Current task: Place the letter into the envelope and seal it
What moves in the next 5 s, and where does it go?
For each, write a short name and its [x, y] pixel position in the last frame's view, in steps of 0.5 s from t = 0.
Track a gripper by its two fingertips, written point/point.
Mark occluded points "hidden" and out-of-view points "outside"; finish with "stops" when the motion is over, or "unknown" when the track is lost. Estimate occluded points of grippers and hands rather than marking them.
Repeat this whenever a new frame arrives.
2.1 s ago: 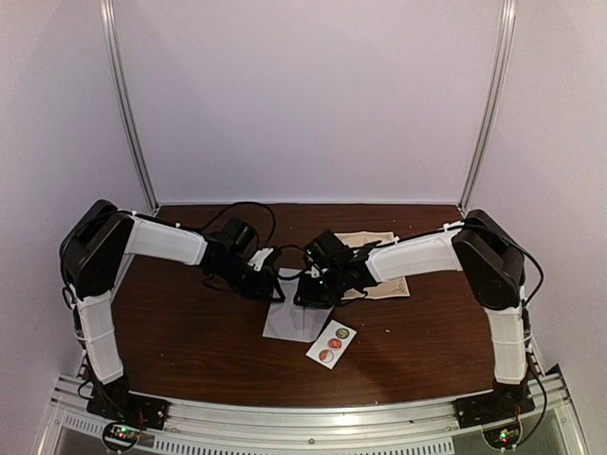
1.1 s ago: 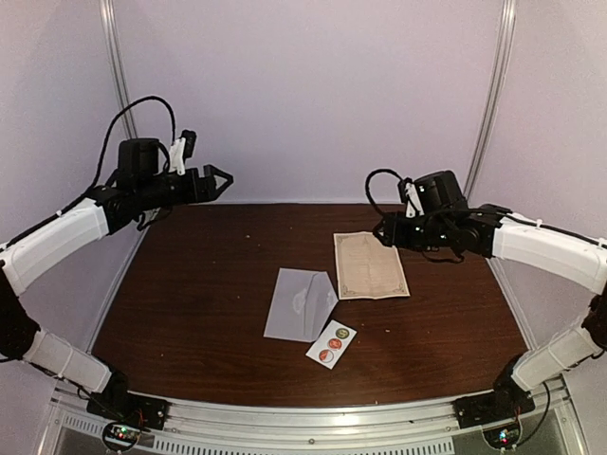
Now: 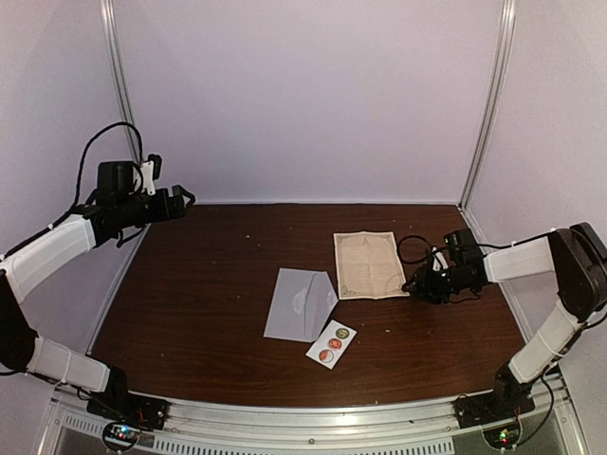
cream letter paper: [370, 265] [369, 265] [367, 263] [375, 254] [390, 232] [353, 232] [305, 246] [300, 238] [306, 243] [305, 242] [302, 233]
robot's left gripper: [167, 204]/[194, 199] [167, 205]/[194, 199] [167, 205]/[194, 199] [167, 207]/[194, 201] [178, 205]/[203, 202] [219, 210]/[240, 218] [232, 215]/[249, 224] [239, 213]/[253, 222] [258, 210]/[265, 221] [270, 207]/[273, 218] [271, 219]/[271, 221]
robot's right gripper: [403, 287]/[412, 294] [401, 288]/[409, 294] [400, 289]/[403, 292] [404, 266]/[404, 266] [405, 201]/[405, 201] [338, 215]/[338, 215] [316, 243]/[316, 243] [329, 242]/[329, 242] [336, 250]/[336, 250] [344, 248]/[344, 248] [342, 235]/[342, 235]

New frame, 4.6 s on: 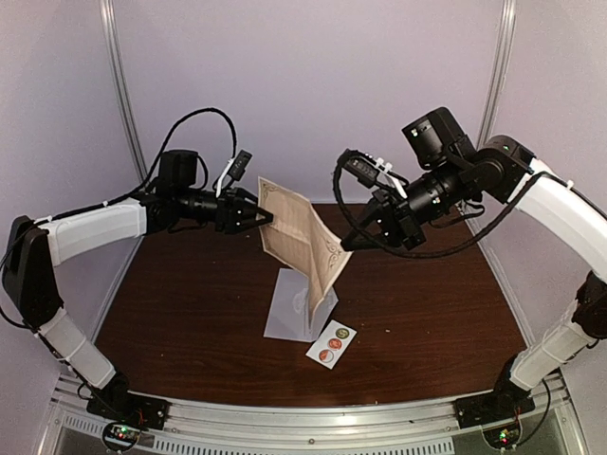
cream letter paper: [304, 240] [301, 230] [297, 238] [296, 239] [295, 237] [294, 236] [291, 237] [288, 235] [288, 233] [290, 231] [301, 230]
robot's left gripper: [271, 211]/[271, 219] [271, 220]/[271, 220] [278, 229]/[278, 230] [280, 230]/[280, 230] [277, 223]/[277, 223] [276, 225]/[276, 225] [276, 226]/[276, 226] [277, 228]/[277, 228] stops
robot's right gripper: [343, 246]/[343, 246] [342, 228]/[342, 228] [307, 210]/[310, 208] [306, 200]/[318, 196] [346, 212]/[360, 205] [332, 254]/[344, 239] [314, 257]/[328, 236] [304, 239]/[317, 220] [300, 226]/[305, 217] [300, 214]/[302, 211] [303, 208]/[303, 208]

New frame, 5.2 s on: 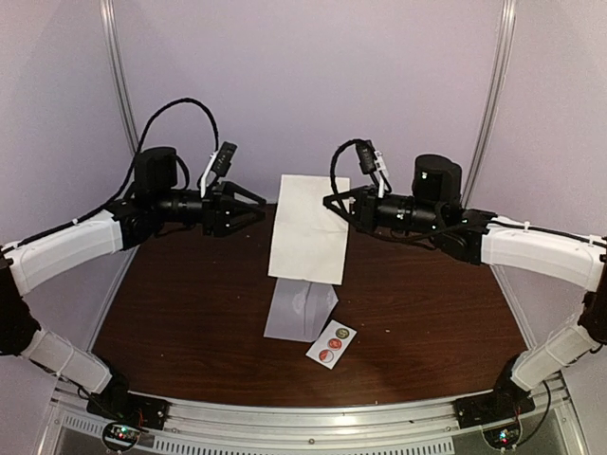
cream letter paper: [310, 228] [326, 209] [312, 214] [307, 237] [303, 251] [302, 241] [306, 234] [309, 235] [311, 231] [326, 263] [325, 265]
robot's left gripper: [265, 204]/[264, 215] [263, 200]/[266, 218] [245, 189]/[264, 220] [273, 229]/[293, 269] [274, 234]/[294, 278] [278, 245]/[285, 260] [282, 252]/[282, 254] [281, 250]/[281, 251] [293, 240]/[293, 241] [304, 270]/[304, 271] [302, 268]/[302, 268]
robot's right gripper: [325, 200]/[325, 200] [336, 192]/[336, 192] [318, 191]/[318, 191] [311, 214]/[311, 214] [298, 230]/[298, 230] [295, 230]/[295, 230] [294, 229]/[294, 229] [311, 214]/[323, 228] [346, 197]/[358, 190] [323, 232]/[329, 212] [323, 258]/[327, 240]

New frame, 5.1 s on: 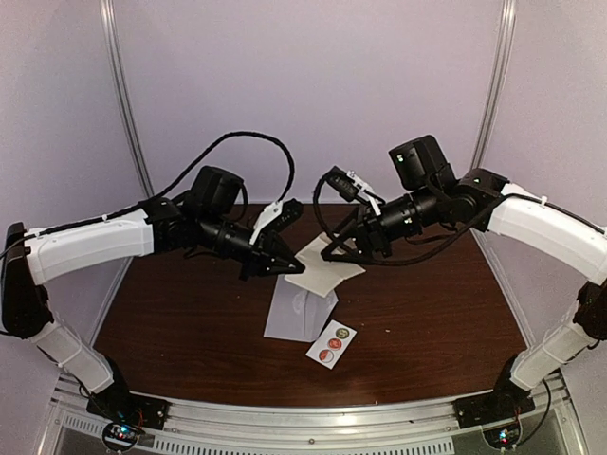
cream letter paper: [324, 265] [326, 261] [318, 269] [312, 278] [311, 281] [309, 275] [308, 266] [307, 259] [307, 249] [308, 238] [309, 235]
robot's left gripper: [303, 268]/[303, 269] [304, 256]/[305, 277] [295, 236]/[299, 253] [298, 242]/[299, 248] [300, 245]/[300, 246] [296, 235]/[296, 236] [290, 227]/[290, 228] [286, 224]/[286, 225] [289, 224]/[288, 236] [290, 235]/[290, 235] [290, 232]/[290, 233]
robot's right gripper: [323, 257]/[328, 242] [326, 244]/[327, 244] [318, 250]/[318, 250] [310, 262]/[310, 262] [308, 264]/[308, 264] [323, 259]/[335, 243] [323, 254]/[335, 242] [313, 254]/[315, 251] [315, 234]/[315, 234] [314, 234]/[317, 231] [310, 239]/[314, 235]

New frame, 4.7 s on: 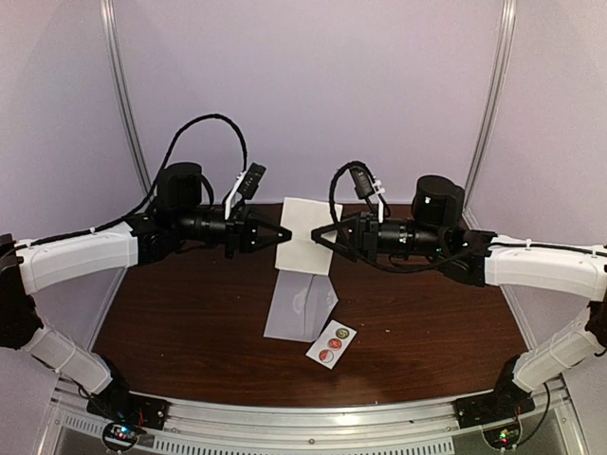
cream letter paper: [308, 236] [309, 234] [311, 239] [328, 262] [332, 282] [325, 296] [322, 303] [322, 305] [322, 308] [314, 307] [313, 307]
robot's left gripper: [290, 234]/[290, 235] [290, 232]/[290, 232] [290, 225]/[290, 232] [261, 234]/[275, 240] [249, 287]/[264, 284] [258, 299]/[270, 296] [265, 314]/[276, 311] [274, 317]/[285, 315] stops
robot's right gripper: [313, 234]/[318, 229] [309, 238]/[312, 235] [313, 236]/[313, 236] [342, 246]/[342, 246] [336, 282]/[336, 282] [329, 292]/[329, 292] [331, 300]/[331, 300] [332, 305]/[332, 305] [330, 309]/[330, 309] [323, 308]/[323, 308] [315, 306]/[316, 306]

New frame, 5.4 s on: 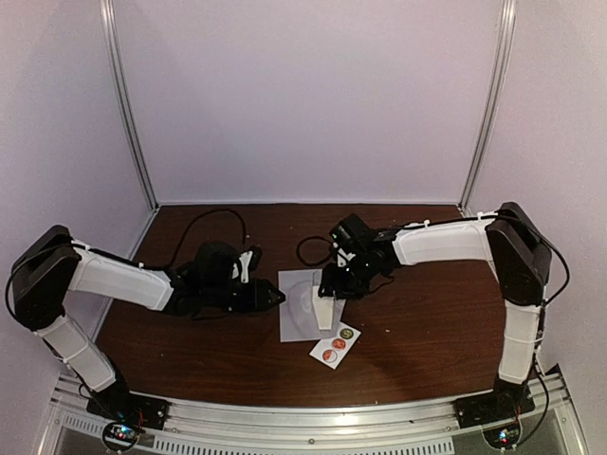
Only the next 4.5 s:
cream letter paper: [315, 307] [315, 307] [315, 307] [313, 307] [309, 307] [303, 307] [302, 307] stops
robot's left gripper: [271, 300]/[284, 297] [271, 298]/[283, 296] [275, 300]/[286, 298] [275, 301]/[286, 300] [276, 300]/[287, 299] [277, 300]/[287, 299] [277, 299]/[287, 298] [271, 296]/[285, 294] [275, 318]/[288, 316] [275, 317]/[288, 315]
robot's right gripper: [320, 294]/[337, 296] [328, 289]/[341, 289] [327, 296]/[338, 296] [326, 297]/[334, 297] [322, 297]/[327, 297] [312, 296]/[317, 297] [306, 296]/[313, 296] [307, 292]/[322, 292] [309, 314]/[322, 315] [309, 317]/[322, 318]

